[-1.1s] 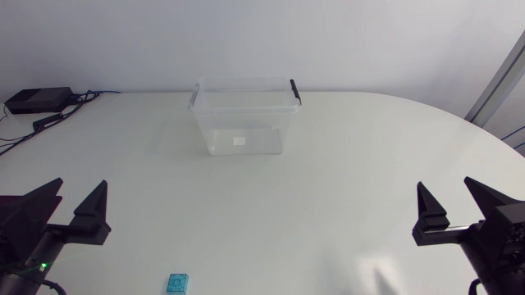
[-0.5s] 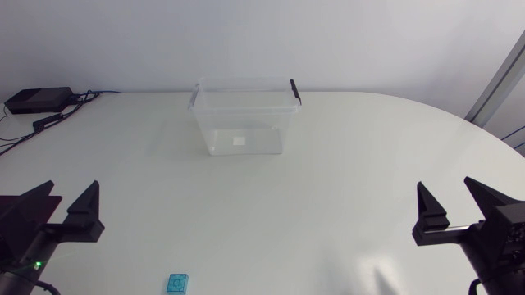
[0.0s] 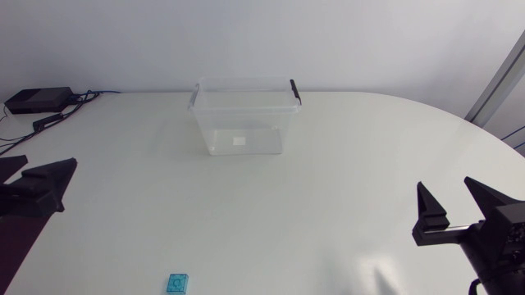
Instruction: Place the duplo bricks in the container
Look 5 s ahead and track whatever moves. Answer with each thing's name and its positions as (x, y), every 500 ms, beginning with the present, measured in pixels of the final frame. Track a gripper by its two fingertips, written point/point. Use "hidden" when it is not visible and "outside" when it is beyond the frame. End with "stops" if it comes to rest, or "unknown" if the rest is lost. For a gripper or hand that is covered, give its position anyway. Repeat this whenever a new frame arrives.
left gripper: (25, 157)/(75, 159) (38, 174)/(84, 190) (64, 193)/(101, 224) (134, 218)/(145, 264) (158, 248)/(164, 286) (168, 258)/(169, 286) (177, 267)/(175, 287) (185, 232)/(183, 246) (191, 167)/(193, 177) (198, 102)/(203, 108) (193, 78)/(202, 86)

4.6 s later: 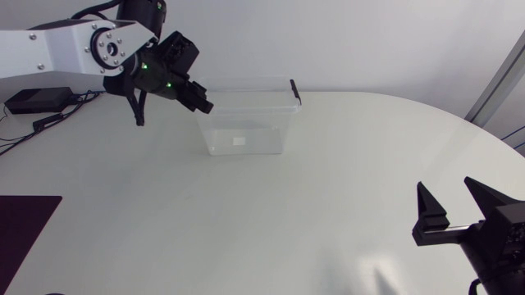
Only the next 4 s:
left gripper: (199, 88)/(205, 94) (191, 75)/(201, 84) (183, 62)/(196, 73) (166, 49)/(184, 63) (112, 44)/(137, 59) (56, 62)/(86, 80) (4, 94)/(44, 93) (30, 134)/(73, 134) (56, 174)/(101, 175)

